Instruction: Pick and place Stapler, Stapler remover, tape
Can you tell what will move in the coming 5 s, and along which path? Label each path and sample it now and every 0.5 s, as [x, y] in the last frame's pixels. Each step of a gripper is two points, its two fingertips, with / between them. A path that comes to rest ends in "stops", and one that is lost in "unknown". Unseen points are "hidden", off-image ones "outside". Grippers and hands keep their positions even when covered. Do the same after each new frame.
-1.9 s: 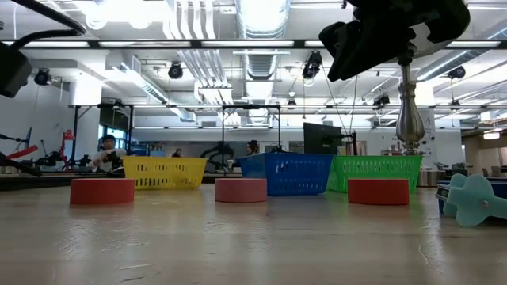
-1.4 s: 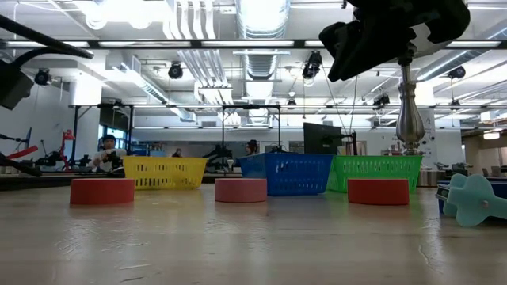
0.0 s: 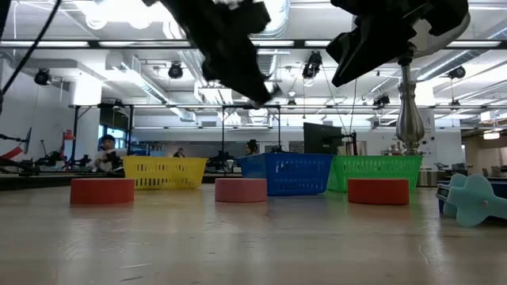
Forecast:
blue tape roll: [478, 199] [478, 199] [478, 199] [478, 199] [478, 199] [472, 187] [416, 192] [366, 205] [356, 208] stops
robot's left gripper: [262, 104]/[266, 104] [270, 174]/[274, 177] [282, 136]/[289, 137] [292, 110]/[298, 109] [265, 102]/[268, 104] [262, 99]/[264, 101] [260, 100]/[262, 103] [258, 101]/[260, 104] [254, 104]/[257, 106] stops
robot's right gripper: [341, 81]/[335, 83] [353, 100]/[346, 102] [355, 101]/[347, 103] [355, 101]/[348, 104] [416, 98]/[404, 107] outside outside [422, 177]/[409, 178] [498, 152]/[460, 163] [498, 167]/[451, 180] outside/[456, 212]

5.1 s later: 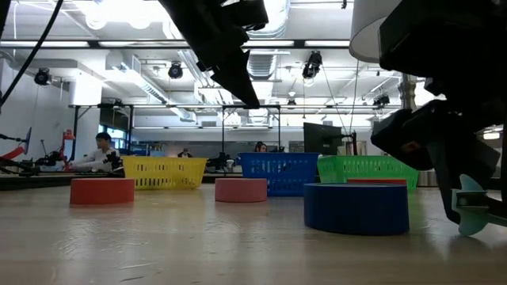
teal stapler: [485, 207] [459, 185] [339, 106] [275, 142] hidden hidden hidden hidden hidden hidden hidden
red tape roll: [377, 192] [377, 192] [377, 192] [377, 192] [377, 192] [377, 192] [374, 178] [375, 191] [375, 191] [358, 172] [334, 141]
robot's left gripper: [252, 105]/[255, 108] [252, 105]/[255, 108] [214, 77]/[217, 79] [186, 95]/[187, 100] [174, 114]/[175, 119] [180, 117]/[183, 123] [178, 124]/[181, 129] [179, 123]/[182, 129] [179, 123]/[183, 128] [180, 123]/[183, 128] [183, 122]/[187, 127]
robot's right gripper: outside/[457, 217] [480, 209]/[467, 210] [299, 90]/[297, 91] [266, 137]/[266, 136] [274, 135]/[275, 134] [365, 146]/[363, 145] [363, 180]/[362, 180] [355, 173]/[352, 173] [365, 189]/[362, 187] [367, 187]/[366, 187] [323, 115]/[323, 113]

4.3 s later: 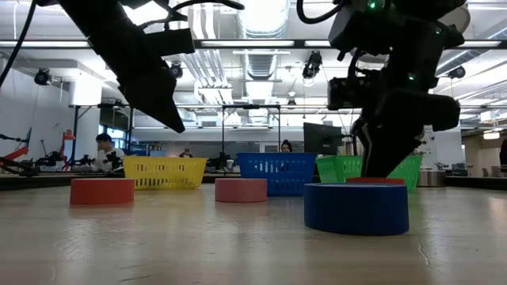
blue tape roll: [356, 208] [356, 208] [356, 208] [356, 208] [356, 208] [356, 208] [356, 208] [353, 197] [341, 201] [347, 199] [371, 168]
red tape roll: [375, 191] [333, 143] [336, 139] hidden hidden hidden hidden hidden hidden hidden hidden
robot's left gripper: [179, 123]/[183, 128] [181, 122]/[185, 127] [185, 121]/[188, 126] [186, 121]/[190, 125] [186, 120]/[190, 125] [186, 121]/[189, 126] [199, 112]/[203, 117] [203, 109]/[207, 114] stops
robot's right gripper: [367, 192]/[365, 191] [326, 141]/[325, 141] [335, 131]/[336, 128] [352, 157]/[354, 150] [332, 144]/[335, 136] [314, 110]/[315, 114] [341, 71]/[328, 100] [337, 171]/[326, 185] [333, 180]/[321, 188] [334, 200]/[324, 202] [361, 164]/[357, 164]

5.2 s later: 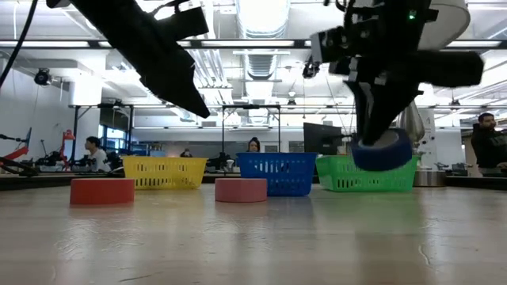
blue tape roll: [382, 150] [354, 130] [360, 165] hidden hidden hidden hidden hidden hidden hidden hidden
pink tape roll: [241, 190] [241, 190] [241, 190] [241, 190] [241, 190] [241, 190] [241, 190] [236, 189] [241, 184] [256, 170] [302, 132]
robot's left gripper: [203, 110]/[207, 114] [203, 111]/[206, 115] [203, 111]/[206, 115] [203, 111]/[206, 115] [203, 111]/[206, 116] [202, 115]/[205, 119] [197, 127]/[197, 129] [197, 127]/[197, 129] [197, 126]/[198, 129] [195, 130]/[195, 133] [188, 140]/[188, 144]
robot's right gripper: [366, 142]/[363, 140] [349, 118]/[348, 115] [350, 146]/[349, 143] [347, 154]/[345, 146] [327, 120]/[326, 115] [279, 107]/[280, 109] [243, 148]/[246, 151] [238, 173]/[239, 171] [234, 185]/[236, 182] [243, 197]/[242, 194] [266, 176]/[264, 175]

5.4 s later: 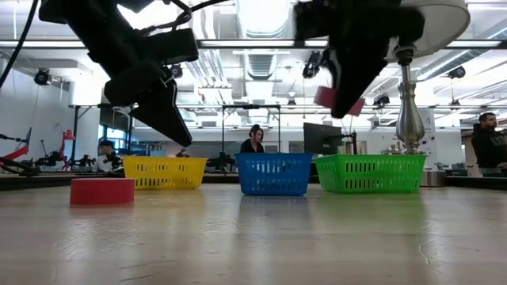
pink tape roll: [339, 101] [376, 107] [382, 145] [368, 152] [368, 135] hidden hidden hidden hidden hidden hidden
red tape roll: [102, 191] [102, 191] [102, 191] [102, 191] [102, 191] [102, 191] [102, 191] [102, 191] [102, 191] [107, 191] [219, 104]
robot's left gripper: [189, 139]/[189, 143] [190, 139]/[190, 142] [192, 138]/[192, 141] [192, 138]/[192, 141] [192, 138]/[192, 141] [192, 138]/[192, 141] [192, 138]/[192, 141] [152, 159]/[144, 161] [119, 171]/[110, 176] [127, 187]/[123, 189] [214, 100]/[217, 101]
robot's right gripper: [337, 116]/[335, 116] [369, 123]/[369, 120] [379, 161]/[378, 159] [369, 157]/[368, 152] [367, 139]/[368, 137] [376, 154]/[378, 150] [366, 147]/[370, 143] [310, 97]/[313, 102] [301, 112]/[301, 118] [278, 114]/[281, 121] [225, 62]/[236, 76]

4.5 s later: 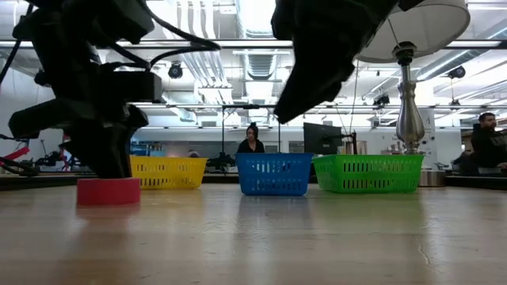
red tape roll: [109, 192] [219, 103] [222, 91] [226, 81] [228, 84] [236, 95] [273, 115] [339, 132] [382, 148] [385, 153] [387, 156]
robot's left gripper: [128, 186]/[125, 188] [216, 96]/[218, 97] [214, 78]/[216, 80] [219, 71]/[223, 72] [221, 71]/[224, 72] [220, 75]/[225, 77] [218, 75]/[226, 78] [216, 78]/[224, 81] [216, 78]/[224, 81] [216, 79]/[224, 82] [210, 57]/[217, 59]
robot's right gripper: [277, 113]/[279, 120] [225, 62]/[236, 75] [231, 72]/[245, 81] [229, 71]/[243, 80] [231, 74]/[241, 80] [236, 83]/[245, 88] [266, 112]/[273, 113] [359, 120]/[361, 118] [392, 147]/[389, 142] [390, 147]/[387, 139] [360, 91]/[359, 90]

